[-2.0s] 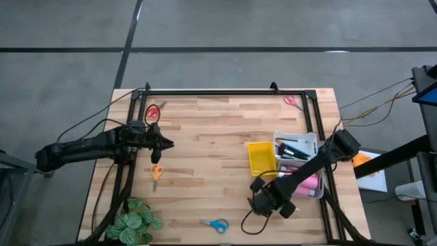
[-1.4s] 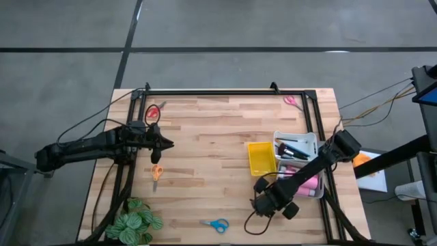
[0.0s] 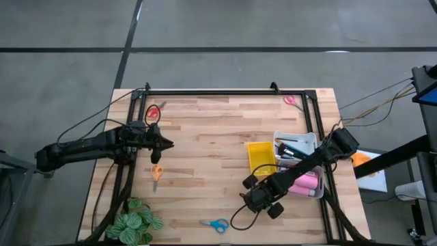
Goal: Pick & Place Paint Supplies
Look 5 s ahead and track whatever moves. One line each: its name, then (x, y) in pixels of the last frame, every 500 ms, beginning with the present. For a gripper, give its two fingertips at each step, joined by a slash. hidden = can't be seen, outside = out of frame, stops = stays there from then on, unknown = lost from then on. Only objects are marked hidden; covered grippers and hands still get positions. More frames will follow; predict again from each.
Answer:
green scissors: hidden hidden hidden hidden hidden (251, 179) (264, 165) (263, 163) stops
robot's right gripper: (258, 203)/(255, 200) (260, 202)/(257, 199) (258, 201)/(258, 200) (254, 198)/(254, 198) (244, 191)/(244, 191) (247, 171)/(247, 171) (260, 148)/(260, 148) (262, 149)/(262, 149) (264, 149)/(264, 149) (263, 150)/(265, 148) (258, 144)/(260, 142)

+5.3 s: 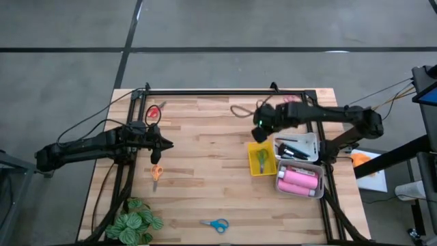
pink scissors: (292, 103) (292, 103) (292, 103) (292, 103) (292, 103) (292, 102) (292, 101) (289, 100) (283, 96) (273, 103) (268, 123)
robot's right gripper: (265, 129)/(267, 128) (277, 106)/(280, 105) (286, 97)/(289, 96) (284, 103)/(287, 102) (283, 100)/(285, 99) (283, 103)/(285, 102) (281, 103)/(281, 103) (280, 101)/(280, 101) (274, 93)/(274, 93) (263, 98)/(263, 98) (257, 122)/(257, 122)

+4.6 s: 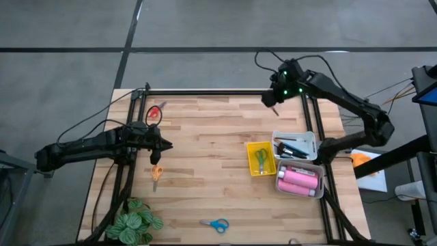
pink scissors: (271, 105) (267, 128) (263, 151) (261, 158) (259, 160) stops
robot's right gripper: (261, 101)/(261, 101) (256, 129)/(256, 129) (254, 148)/(254, 148) (253, 152)/(253, 152) (252, 154)/(254, 154) (249, 152)/(252, 152) (233, 152)/(235, 150) (221, 170)/(222, 167) (224, 210)/(225, 207) (223, 224)/(223, 221) (223, 221)/(224, 217)

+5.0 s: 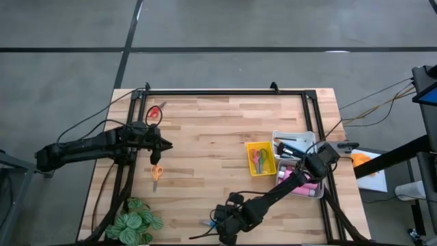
blue scissors: (216, 225) (216, 225) (216, 224) (217, 223) (218, 224) (215, 219) (221, 200) (237, 175) (257, 154) (264, 149) (263, 152)
robot's right gripper: (223, 221)/(224, 217) (224, 221)/(226, 215) (225, 220)/(227, 214) (227, 218)/(227, 216) (227, 217)/(227, 217) (225, 214)/(225, 214) (228, 195)/(228, 195) (249, 170)/(249, 170) (269, 152)/(269, 152) (275, 151)/(275, 151) (271, 157)/(271, 157)

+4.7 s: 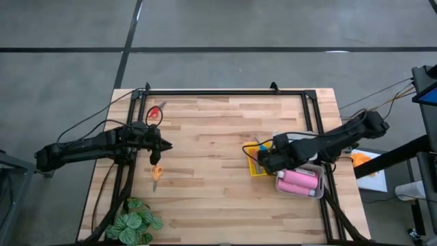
blue scissors: (264, 150) (262, 154) (261, 158) (259, 161) stops
robot's right gripper: (273, 154)/(273, 154) (269, 159)/(269, 159) (268, 162)/(268, 161) (266, 162)/(269, 162) (263, 161)/(267, 160) (251, 141)/(255, 139) (236, 115)/(238, 112) (244, 96)/(245, 93) (245, 93)/(247, 90) stops

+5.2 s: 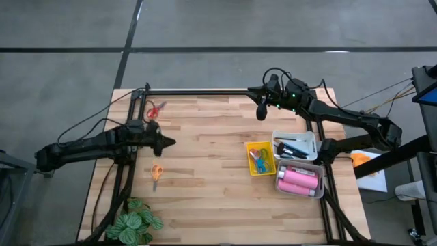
orange scissors: (156, 176) (156, 176) (156, 176) (156, 176) (156, 176) (156, 176) (156, 176) (156, 177) (159, 175) (177, 164) (199, 146)
robot's left gripper: (175, 142)/(176, 143) (167, 150)/(168, 150) (153, 151)/(155, 152) (149, 162)/(152, 162) (155, 166)/(158, 167) (162, 171)/(165, 172) (160, 173)/(163, 174) (162, 172)/(165, 173) (164, 172)/(164, 172) (180, 159)/(180, 159) (208, 137)/(208, 137)

